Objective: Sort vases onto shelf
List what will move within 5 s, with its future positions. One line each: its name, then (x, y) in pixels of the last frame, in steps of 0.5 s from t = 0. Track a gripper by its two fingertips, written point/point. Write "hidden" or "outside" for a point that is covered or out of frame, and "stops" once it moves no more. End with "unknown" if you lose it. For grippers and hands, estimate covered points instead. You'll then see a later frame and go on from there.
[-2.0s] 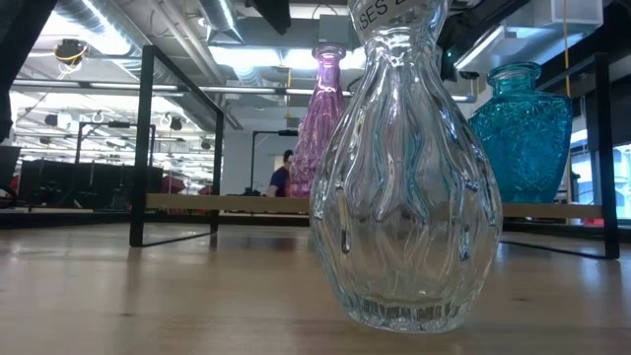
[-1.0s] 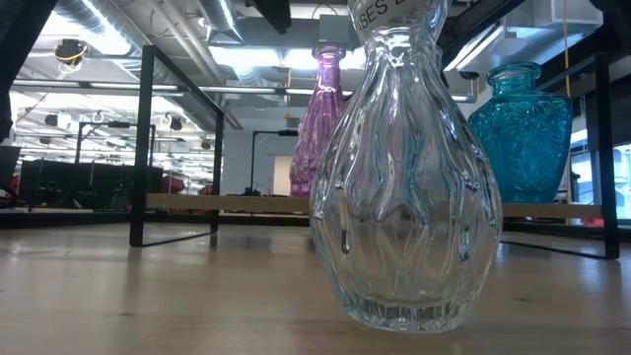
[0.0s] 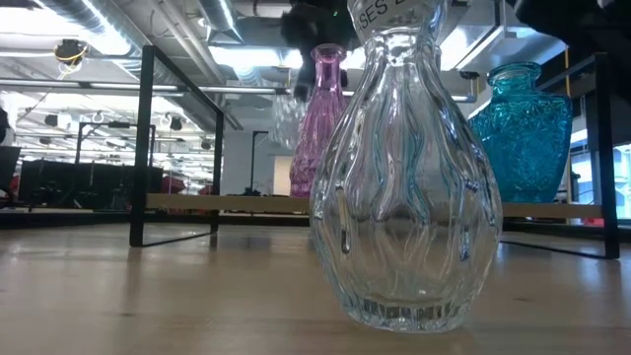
short clear textured vase: (295, 118) (273, 121) (256, 151) (251, 162) stops
robot's left gripper: outside outside (211, 14)/(218, 8) (221, 15)/(227, 9) (220, 15)/(227, 9) (220, 15)/(227, 9) (199, 5)/outside outside outside outside outside
robot's right gripper: (299, 101)/(299, 102) (276, 104)/(277, 105) (256, 129)/(257, 130) (252, 139)/(254, 141) (253, 139)/(258, 145) (254, 133)/(260, 140) (276, 78)/(281, 88) (359, 70)/(361, 78) (360, 54)/(361, 63) (362, 49)/(363, 58) (362, 49)/(363, 59)

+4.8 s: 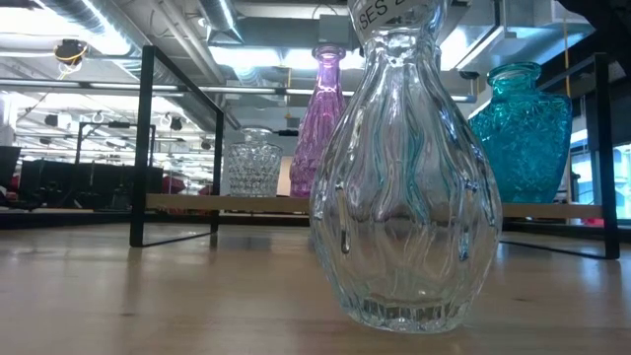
robot's left gripper: outside outside outside outside outside (313, 70)/(313, 69) (310, 72)/(310, 71) (317, 58)/(317, 56) (323, 53)/(323, 52) (322, 56)/(323, 52) (309, 12)/(310, 8)
robot's right gripper: (362, 48)/(363, 58) (362, 50)/(363, 60) (368, 51)/(370, 58) outside outside outside outside (349, 18)/(349, 44) (314, 53)/(316, 67) (313, 62)/(314, 68) (304, 50)/(305, 56)

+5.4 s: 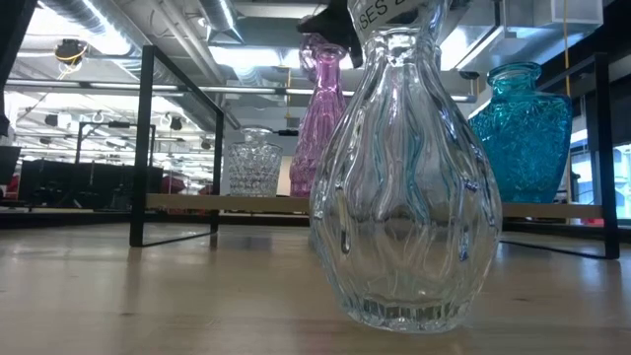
small round pink vase: (321, 60) (332, 77) (339, 109) (338, 102) (336, 93) stops
robot's left gripper: outside outside (326, 32)/(326, 30) (325, 22)/(324, 21) (309, 50)/(308, 49) (320, 50)/(318, 50) (320, 55)/(314, 57) (321, 57)/(314, 59) (315, 59)/(307, 60) (327, 63)/(319, 63) (324, 71)/(323, 71)
robot's right gripper: (301, 35)/(302, 41) (323, 51)/(325, 57) (326, 81)/(326, 87) (326, 75)/(326, 81) (316, 62)/(314, 69) (315, 59)/(313, 66) (315, 64)/(313, 72) (317, 70)/(315, 78) stops

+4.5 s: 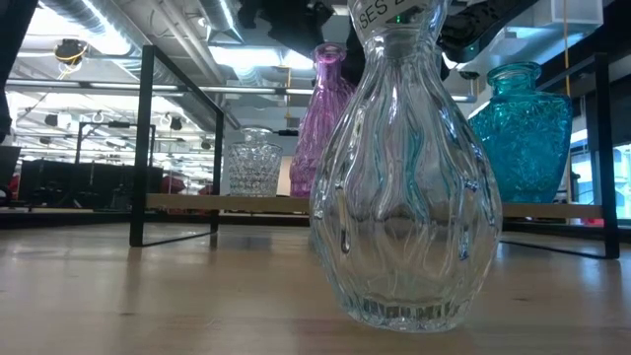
small round pink vase: (336, 93) (334, 97) (333, 102) (331, 116) (330, 133) (327, 149) (322, 157) (316, 160) (310, 161) stops
robot's left gripper: (327, 63)/(319, 63) (324, 71)/(323, 71) (318, 76)/(317, 76) (314, 79)/(313, 79) (313, 96)/(312, 96) (314, 116)/(314, 117) (315, 115)/(314, 115) (315, 115)/(313, 115) (318, 114)/(313, 115) (312, 101)/(309, 102) (303, 101)/(303, 101)
robot's right gripper: (316, 73)/(314, 80) (316, 73)/(315, 79) (317, 62)/(313, 79) (318, 34)/(311, 53) (350, 67)/(351, 83) (379, 42)/(381, 57) (384, 44)/(386, 60) (384, 43)/(386, 58) (384, 42)/(386, 58) (385, 40)/(386, 56) (386, 37)/(387, 54)

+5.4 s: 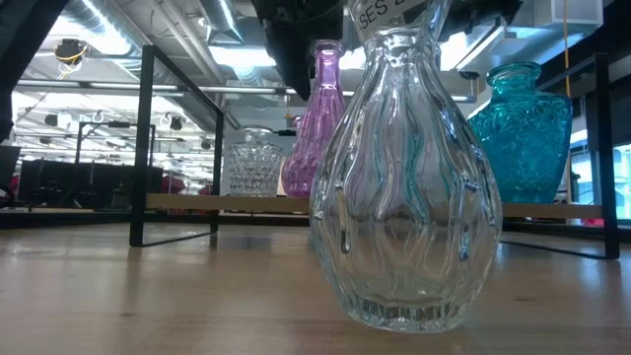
small round pink vase: (308, 161) (308, 161) (317, 161) (321, 161) hidden hidden hidden hidden hidden hidden hidden
robot's left gripper: (307, 100)/(307, 100) (306, 124)/(306, 124) (317, 124)/(317, 124) (322, 122)/(322, 122) (323, 117)/(323, 117) outside outside outside (356, 113)/(356, 113) (358, 134)/(358, 134) (361, 140)/(361, 140)
robot's right gripper: (385, 38)/(387, 55) (385, 38)/(387, 55) (385, 38)/(387, 55) (385, 38)/(387, 55) (385, 38)/(387, 55) (390, 31)/(390, 49) (404, 17)/(403, 36) (417, 8)/(414, 28) (419, 11)/(415, 30) stops

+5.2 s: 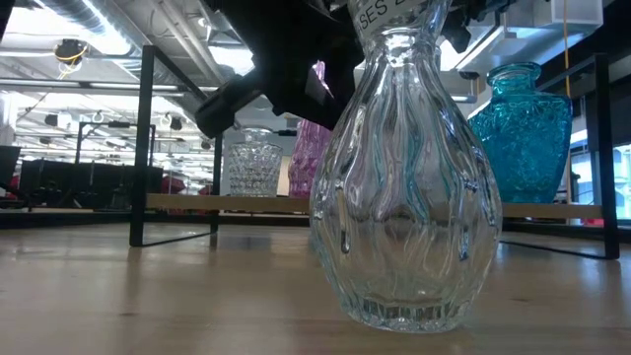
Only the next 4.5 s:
robot's left gripper: (361, 141)/(361, 141) (358, 145)/(358, 145) (358, 132)/(358, 132) outside outside outside outside outside stops
robot's right gripper: (420, 14)/(417, 34) (420, 14)/(417, 34) (420, 14)/(417, 34) (420, 57)/(425, 69) (437, 129)/(449, 135) (445, 185)/(459, 188) (457, 198)/(471, 199) (450, 199)/(460, 201) (432, 191)/(447, 195) (431, 201)/(441, 203)

